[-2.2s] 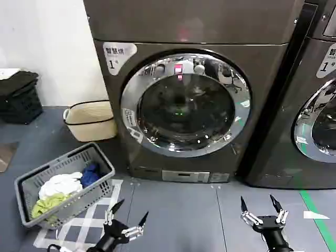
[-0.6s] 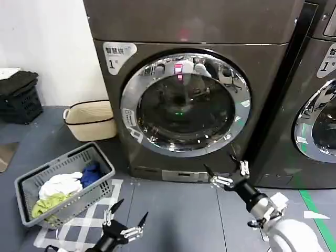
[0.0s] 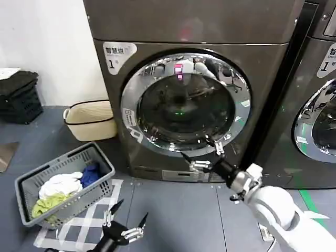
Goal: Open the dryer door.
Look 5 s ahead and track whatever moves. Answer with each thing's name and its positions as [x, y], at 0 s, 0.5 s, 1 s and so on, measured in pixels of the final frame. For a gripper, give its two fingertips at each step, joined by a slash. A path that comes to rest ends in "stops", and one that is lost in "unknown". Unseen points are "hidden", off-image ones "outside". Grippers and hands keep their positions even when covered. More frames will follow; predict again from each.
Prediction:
left gripper: [124, 199]/[148, 212] [122, 199]/[147, 211] [121, 199]/[146, 212] [121, 200]/[146, 212] [121, 199]/[146, 212] [120, 199]/[146, 212] [119, 198]/[145, 211] [118, 198]/[144, 211] [118, 197]/[144, 211] [117, 197]/[143, 210] [115, 196]/[141, 208]
right gripper: [181, 152]/[204, 138] [162, 146]/[183, 129] [152, 141]/[173, 124] [147, 138]/[167, 122] [140, 138]/[159, 122] [133, 138]/[151, 122] [129, 134]/[145, 119] [126, 131]/[141, 115] [121, 131]/[136, 114] [117, 135]/[132, 116] [115, 144]/[130, 123]

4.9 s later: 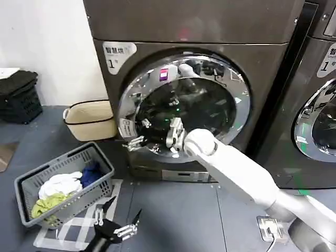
round chrome and glass dryer door: [184, 109] [182, 115] [181, 121] [185, 128] [190, 134] [195, 141] [196, 142] [199, 145] [205, 150] [222, 156] [243, 163]
left gripper: [116, 196]/[142, 208] [113, 194]/[139, 206] [91, 189]/[118, 198] [97, 178]/[121, 190] [111, 166]/[130, 184] [124, 154]/[139, 177] [139, 151]/[154, 180] [149, 149]/[162, 182] [163, 149]/[175, 182] [184, 149]/[196, 180] [207, 149]/[220, 179]
right gripper: [115, 141]/[130, 121] [116, 157]/[131, 133] [117, 172]/[132, 144] [131, 187]/[143, 155] [147, 201]/[157, 165] [164, 215]/[170, 175] [203, 197]/[213, 166] [269, 189]/[290, 170] outside outside outside

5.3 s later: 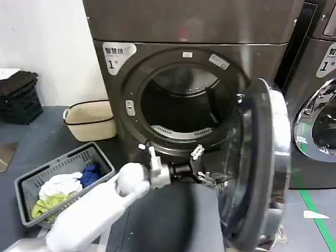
round chrome and glass dryer door: [256, 167] [285, 169] [299, 165] [306, 156] [309, 152] stops
left gripper: [220, 149]/[234, 177] [244, 149]/[256, 179] [262, 146]/[276, 175] [268, 141]/[286, 167] [269, 141]/[289, 167] [254, 143]/[272, 169] [218, 143]/[235, 166] [173, 142]/[190, 161] [139, 145]/[148, 161] [106, 147]/[105, 161] [73, 150]/[63, 161]

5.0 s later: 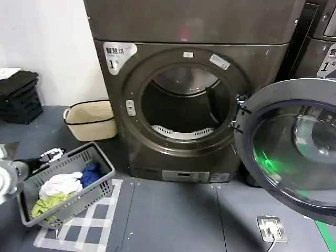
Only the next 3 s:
left gripper: [73, 150]/[63, 161] [68, 149]/[56, 162] [63, 148]/[49, 164] [58, 147]/[45, 165] [57, 152]/[49, 167] [58, 156]/[49, 167] [58, 160]/[49, 168]

